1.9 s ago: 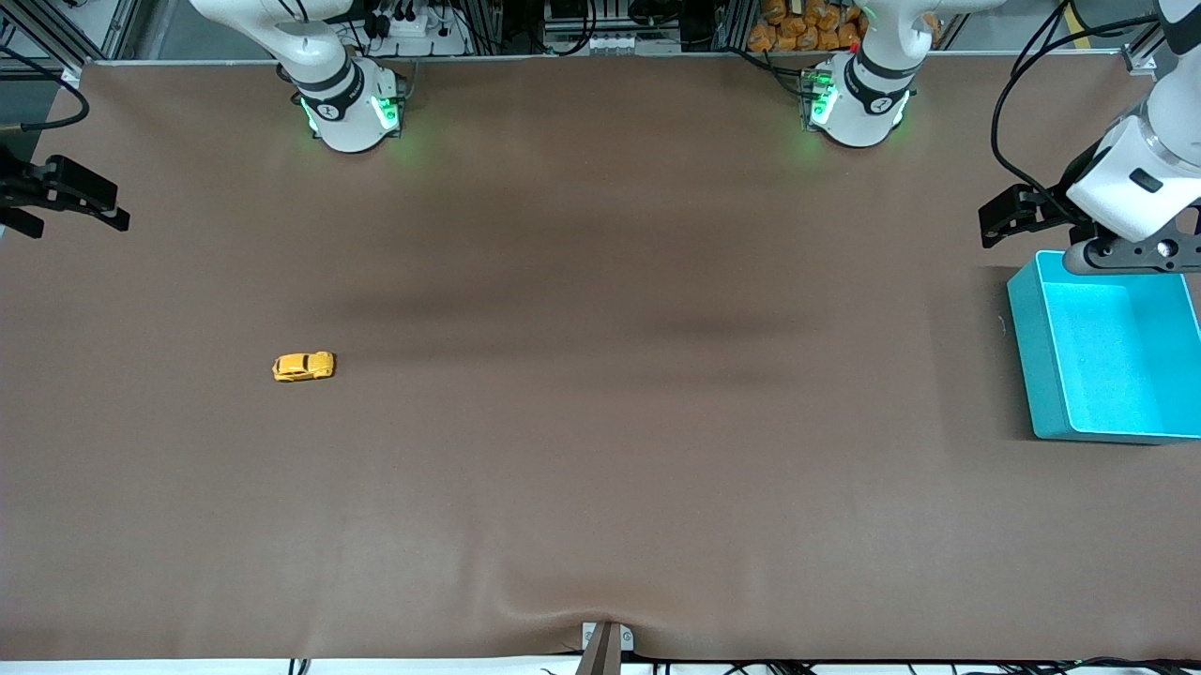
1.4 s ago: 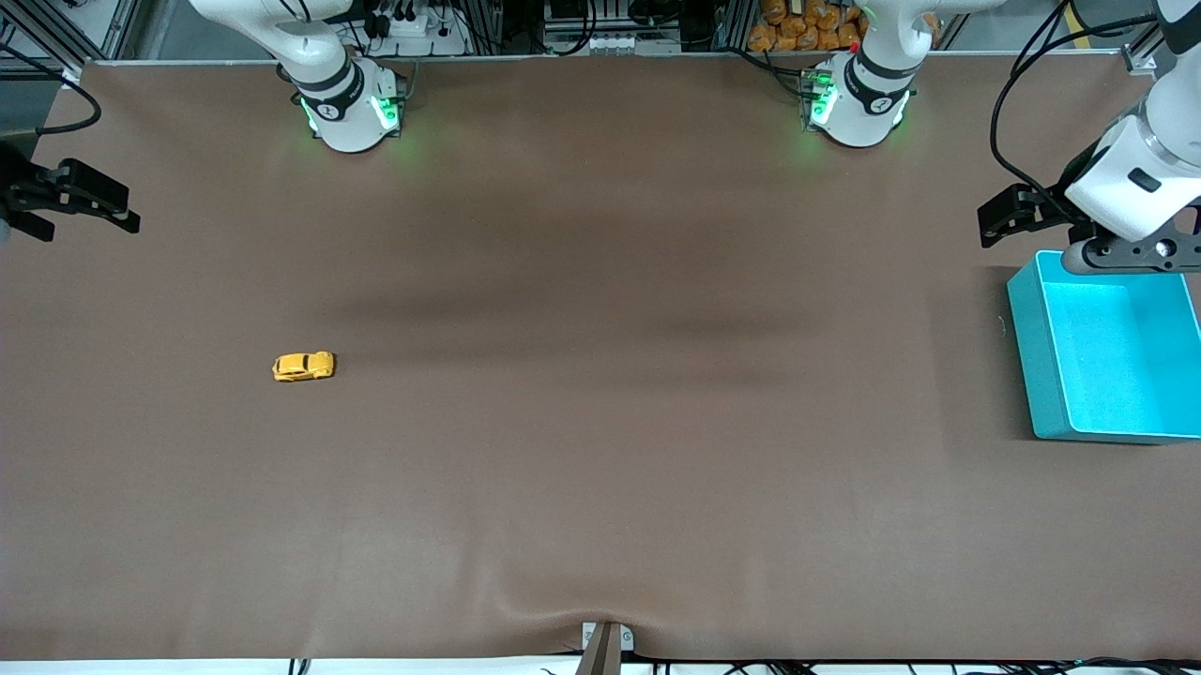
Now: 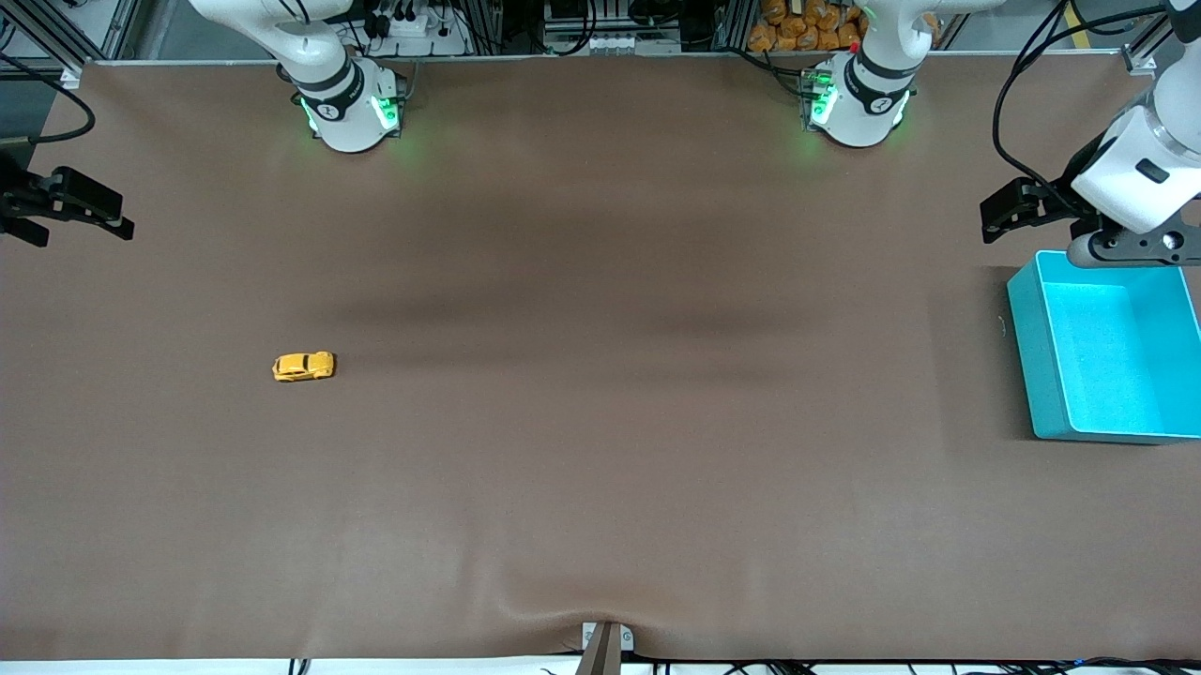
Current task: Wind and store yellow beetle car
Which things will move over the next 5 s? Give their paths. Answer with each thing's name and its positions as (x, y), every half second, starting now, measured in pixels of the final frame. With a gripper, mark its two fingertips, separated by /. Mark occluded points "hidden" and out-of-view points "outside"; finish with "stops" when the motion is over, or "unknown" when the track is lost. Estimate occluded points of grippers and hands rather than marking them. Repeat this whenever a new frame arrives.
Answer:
robot's left gripper: (989, 235)/(1070, 234) (989, 234)/(1070, 233) (988, 233)/(1068, 233) (992, 230)/(1072, 230) (996, 222)/(1078, 224) (998, 214)/(1080, 217) stops
robot's right gripper: (51, 239)/(129, 232) (85, 266)/(158, 255) (141, 308)/(205, 280) (213, 331)/(257, 285) (260, 370)/(278, 319) (288, 385)/(295, 339) (296, 380)/(300, 335) (293, 386)/(296, 344) (296, 379)/(298, 348) stops

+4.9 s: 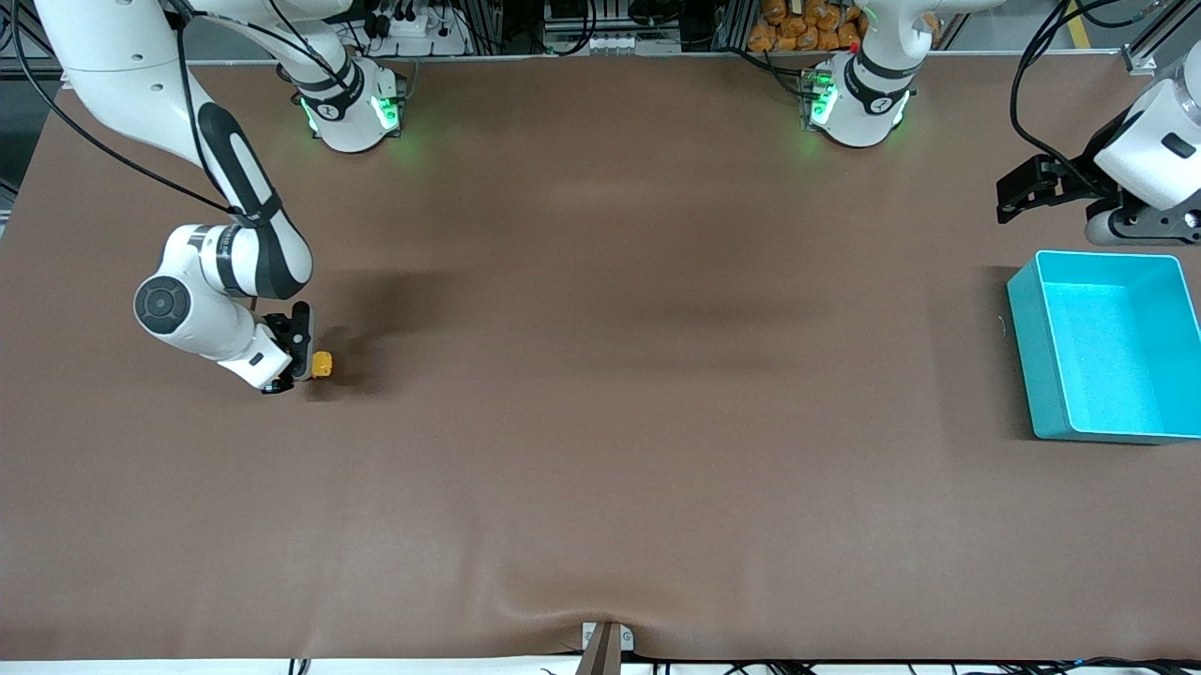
yellow beetle toy car: (304, 366) (292, 367) (271, 367) (250, 367) (232, 368) (218, 369) (205, 369) (195, 369) (185, 369) (176, 369) (172, 369)
robot's right gripper: (297, 375)/(299, 353) (286, 376)/(289, 354) (265, 376)/(267, 355) (243, 377)/(246, 356) (225, 378)/(228, 356) (209, 379)/(212, 357) (195, 379)/(199, 358) (181, 380)/(185, 358) (176, 380)/(179, 359) (168, 379)/(172, 358) (163, 379)/(168, 357)

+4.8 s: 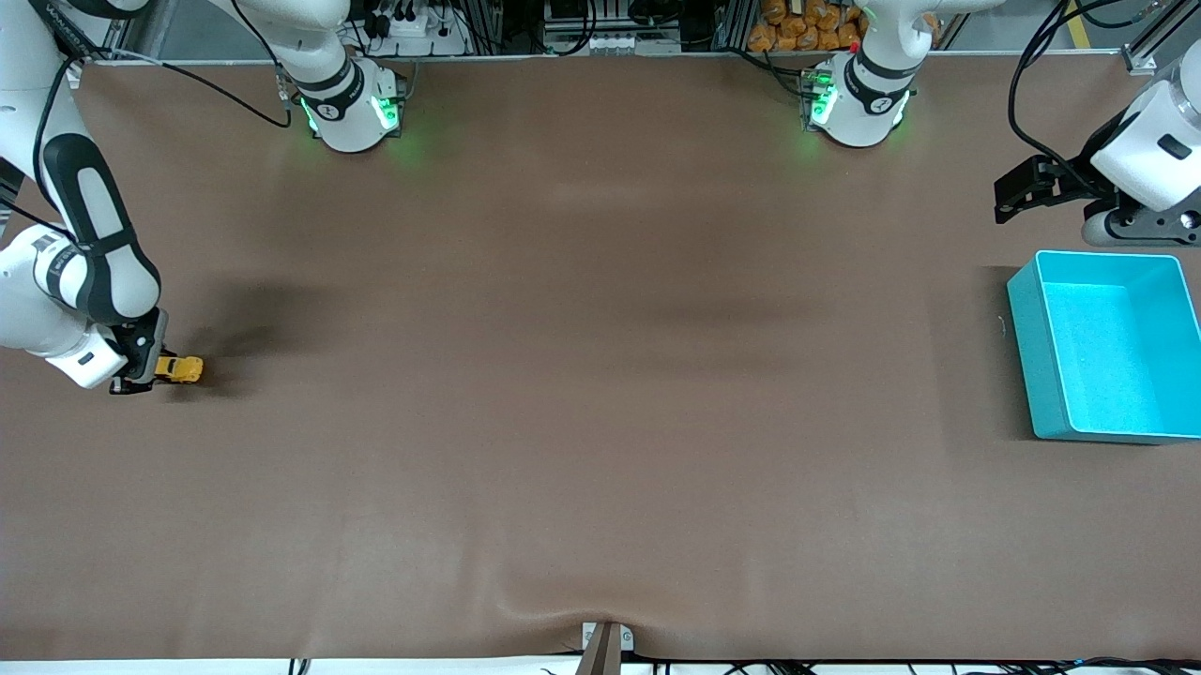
yellow beetle toy car: (173, 369) (173, 369) (205, 369) (433, 369) (708, 358) (968, 334) (980, 330) stops
robot's left gripper: (1002, 216)/(1083, 217) (1001, 216)/(1082, 217) (1001, 216)/(1082, 217) (1001, 217)/(1081, 217) (1002, 217)/(1082, 217) (1006, 219)/(1085, 218) (1006, 245)/(1072, 217) (997, 323)/(1031, 274) (1011, 347)/(1022, 295) (1001, 351)/(1002, 302) (989, 350)/(988, 303)
robot's right gripper: (164, 379)/(169, 357) (163, 379)/(168, 357) (158, 387)/(168, 346) (137, 397)/(148, 349) (137, 401)/(149, 352) (133, 404)/(146, 355) (123, 410)/(139, 360) (99, 430)/(129, 375) (78, 405)/(127, 348) (35, 326)/(106, 276) (23, 246)/(100, 213)

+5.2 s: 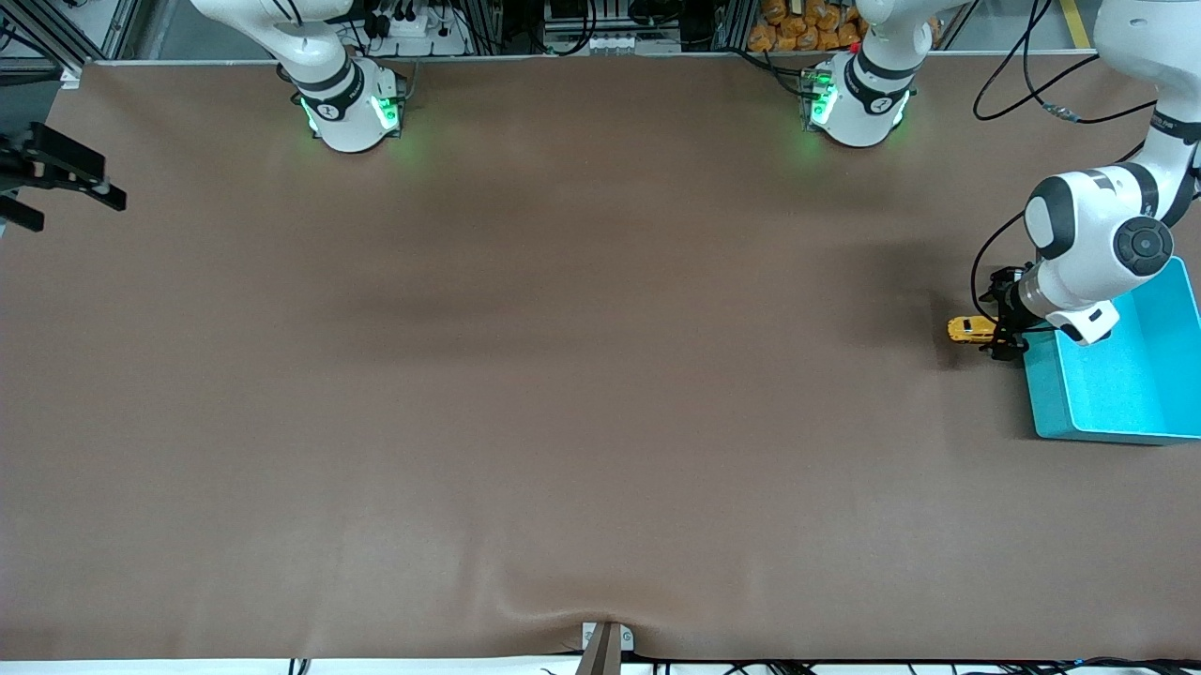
yellow beetle toy car: (978, 330) (978, 328) (979, 327) (996, 323) (1023, 318) (1057, 322) (1092, 328) (1110, 335) (1102, 342) (1094, 349) (1093, 348)
robot's left gripper: (985, 349)/(983, 303) (982, 351)/(979, 306) (980, 343)/(980, 313) (987, 348)/(987, 326) (1014, 332)/(1024, 308) (1109, 308)/(1135, 295) (1122, 325)/(1149, 318) (1098, 338)/(1124, 334) (1090, 344)/(1117, 341) (1082, 350)/(1110, 347) (1094, 357)/(1150, 350)
robot's right gripper: (47, 224)/(122, 204) (78, 243)/(152, 232) (84, 240)/(158, 228) (91, 240)/(165, 229) (95, 241)/(169, 229) (101, 241)/(174, 228) (111, 243)/(184, 229) stops

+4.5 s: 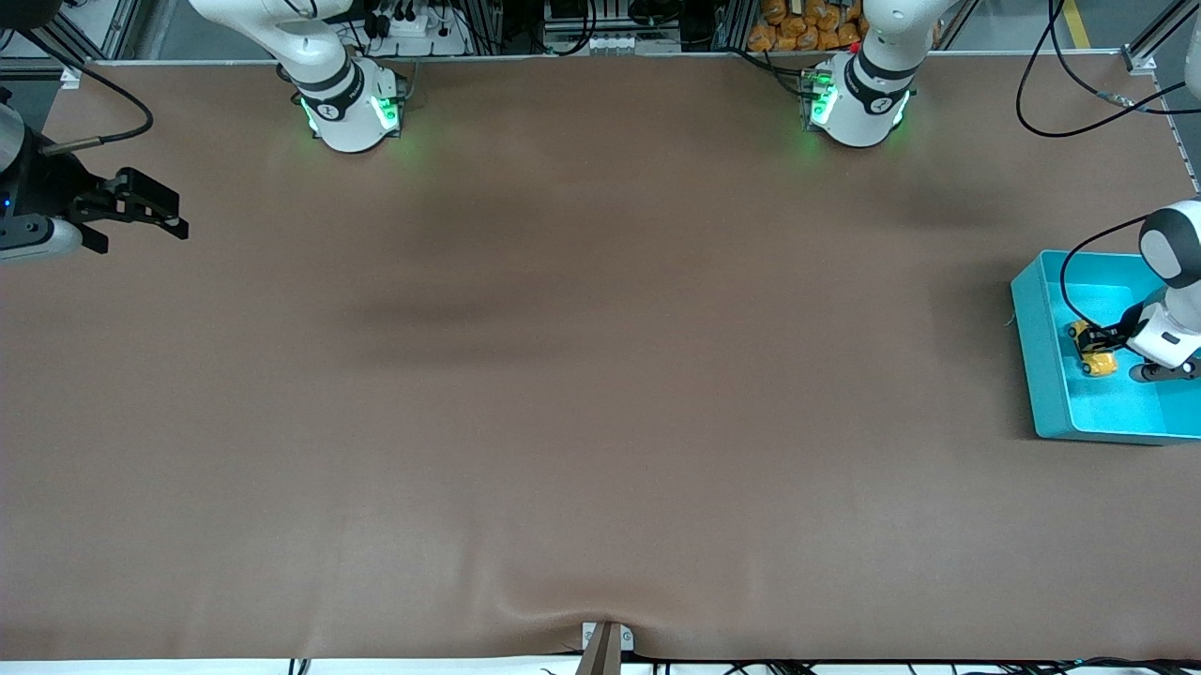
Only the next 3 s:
robot's left gripper: (1082, 350)/(1110, 347) (1094, 357)/(1149, 350) (1159, 343)/outside (1162, 284)/outside (1068, 242)/(1160, 240) (1015, 228)/(1096, 233) unknown

